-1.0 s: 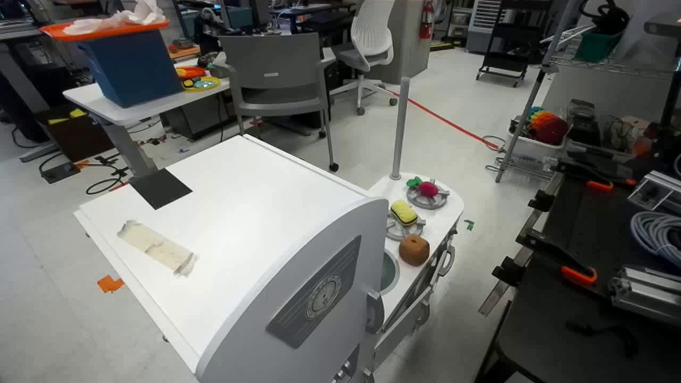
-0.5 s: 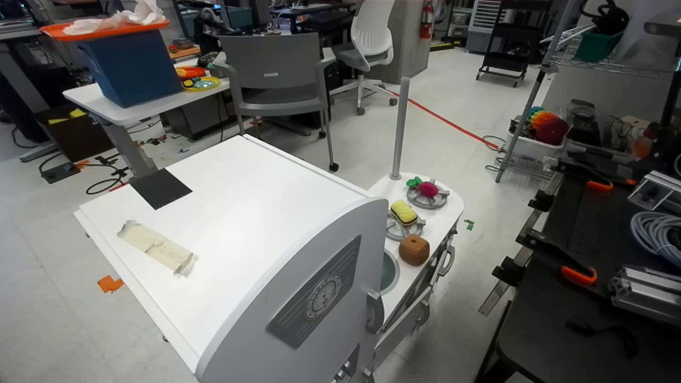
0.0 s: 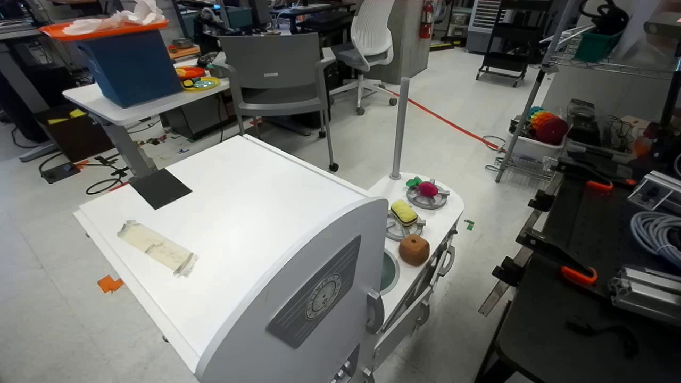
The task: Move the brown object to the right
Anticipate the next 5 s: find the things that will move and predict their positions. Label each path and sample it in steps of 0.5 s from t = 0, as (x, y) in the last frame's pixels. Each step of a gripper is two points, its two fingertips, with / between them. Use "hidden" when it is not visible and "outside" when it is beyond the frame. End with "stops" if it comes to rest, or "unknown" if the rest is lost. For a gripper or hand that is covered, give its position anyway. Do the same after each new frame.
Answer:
brown round plush toy: (414, 250) (414, 250) (414, 250) (414, 250) (413, 250) (413, 249) (429, 226) (445, 206) (442, 210) (439, 214) (438, 217)
gripper: outside (483, 96)/(449, 111) (451, 167)/(424, 186) (440, 215)/(414, 233) (424, 236)/(400, 254) (415, 245)/(403, 254) (424, 245)/(417, 250) (448, 209)/(440, 211) (457, 207)/(449, 208) (442, 220)/(434, 220) (456, 216)/(432, 220)

